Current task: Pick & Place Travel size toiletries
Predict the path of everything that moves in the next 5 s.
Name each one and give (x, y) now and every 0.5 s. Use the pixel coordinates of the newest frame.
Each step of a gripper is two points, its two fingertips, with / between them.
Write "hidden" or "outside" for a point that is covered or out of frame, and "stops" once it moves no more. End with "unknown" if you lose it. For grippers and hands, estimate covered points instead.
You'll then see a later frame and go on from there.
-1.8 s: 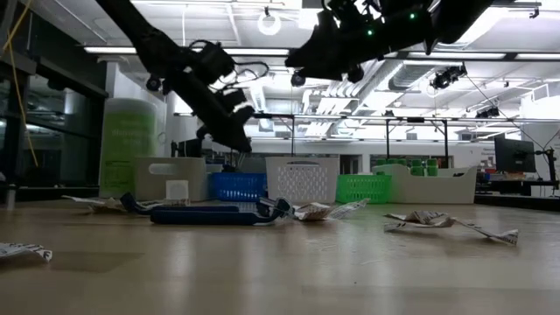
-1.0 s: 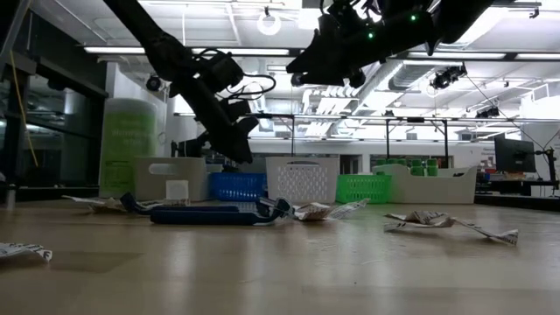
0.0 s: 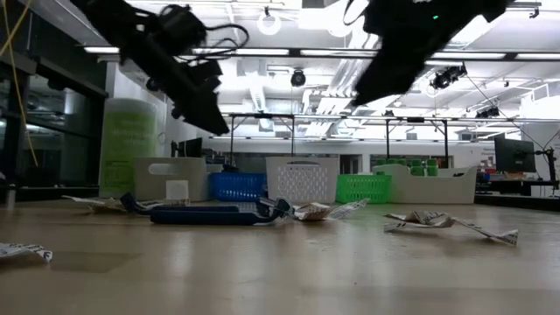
white printed sachet: hidden hidden hidden hidden hidden hidden hidden hidden (467, 168) (383, 154) (360, 154)
robot's left gripper: (221, 134)/(227, 133) (207, 106)/(212, 103) stops
robot's right gripper: (353, 92)/(353, 105) outside/(550, 135) outside outside outside outside outside outside (483, 180)/(483, 180) (386, 160)/(386, 160) (366, 156)/(366, 156)

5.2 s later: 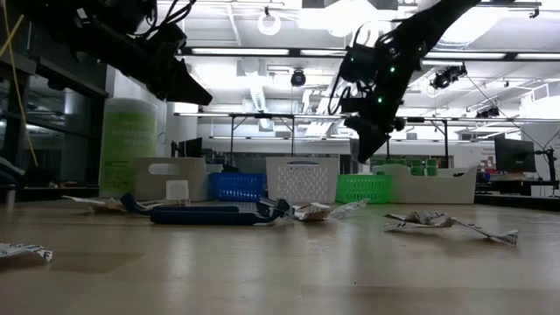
white printed sachet: (418, 218) (418, 218) (418, 218) (418, 218) (418, 218) (418, 218) (406, 216) (410, 212) (391, 171) (377, 158) (365, 155)
robot's right gripper: (363, 162)/(363, 162) (362, 168)/(364, 167) (360, 153)/(368, 153) (369, 133)/(367, 139) (398, 162)/(389, 163) (400, 196)/(391, 193) (403, 223)/(394, 219) (408, 228)/(408, 228) (379, 162)/(379, 162) (360, 145)/(360, 145) (357, 144)/(357, 144)

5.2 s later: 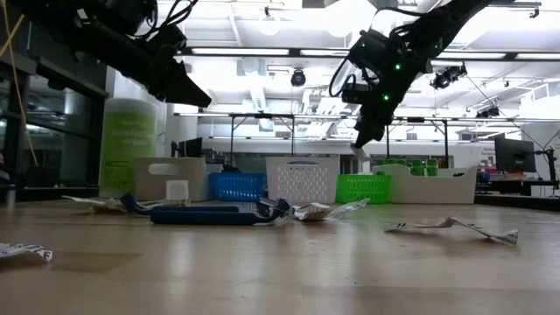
white printed sachet: (341, 210) (341, 210) (341, 210) (341, 210) (341, 210) (341, 210) (341, 210) (341, 210) (341, 211) (341, 188) (355, 147)
robot's right gripper: (359, 146)/(359, 146) (360, 145)/(363, 140) (359, 123)/(356, 127) (358, 142)/(366, 155) (357, 182)/(372, 193) (356, 196)/(373, 205) (349, 196)/(366, 206) (346, 203)/(360, 212) (351, 207)/(353, 208) (351, 171)/(351, 171) (366, 131)/(366, 131)

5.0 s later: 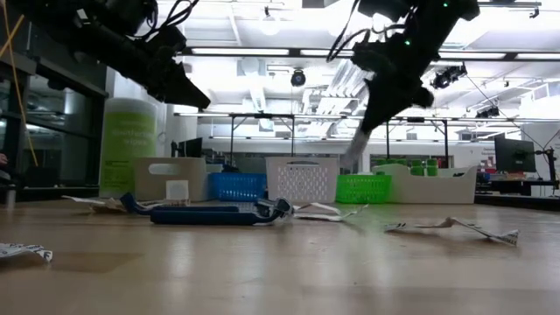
white printed sachet: (355, 147) (361, 141) (358, 160) hidden hidden hidden hidden hidden hidden hidden hidden
robot's right gripper: (366, 131)/(366, 131) (367, 129)/(367, 129) (362, 148)/(362, 148) (354, 149)/(360, 142) (334, 133)/(340, 141) (336, 181)/(326, 173) (331, 186)/(315, 175) (327, 174)/(308, 163) (336, 187)/(314, 177) (342, 205)/(317, 198) (342, 208)/(325, 203)

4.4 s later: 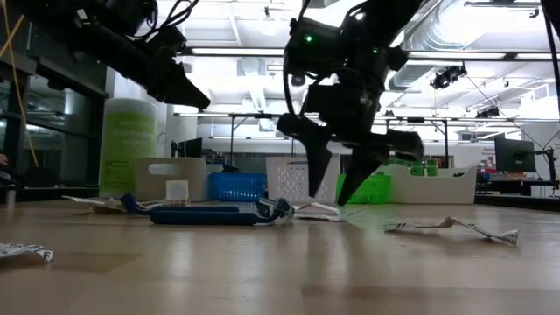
white printed sachet: (317, 208) (318, 209) (318, 210) (320, 210) (322, 210) (324, 210) (336, 186) (348, 161) (356, 158) (361, 168) (364, 174)
robot's right gripper: (339, 203)/(314, 195) (343, 208)/(324, 203) (346, 209)/(336, 207) (357, 220)/(334, 214) (369, 223)/(350, 220) (357, 221)/(356, 220) (354, 219)/(354, 219) (364, 165)/(364, 165) (375, 141)/(375, 141) (368, 164)/(368, 163) (371, 166)/(370, 162)

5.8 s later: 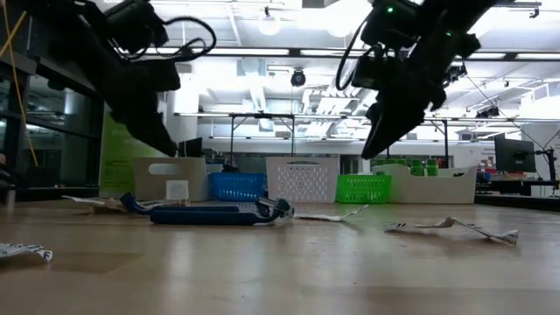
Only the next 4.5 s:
white dental floss box: (177, 192) (177, 192) (177, 192) (177, 192) (177, 192) (177, 192) (199, 166) (227, 133) (255, 101) (272, 95)
robot's left gripper: (174, 154)/(172, 149) (163, 148)/(158, 141) (160, 166)/(158, 161) (166, 180)/(159, 179) (172, 185)/(168, 183) (179, 193)/(177, 192) (178, 192)/(178, 192) (228, 145)/(228, 145) (260, 94)/(260, 94) (272, 88)/(272, 88)
robot's right gripper: (368, 156)/(365, 157) (351, 157)/(352, 157) (356, 161)/(356, 160) (354, 159)/(355, 160) (355, 158)/(356, 159) (354, 157)/(355, 158) (354, 157)/(355, 158) (353, 156)/(354, 157) (332, 113)/(333, 119) (314, 87)/(319, 97)

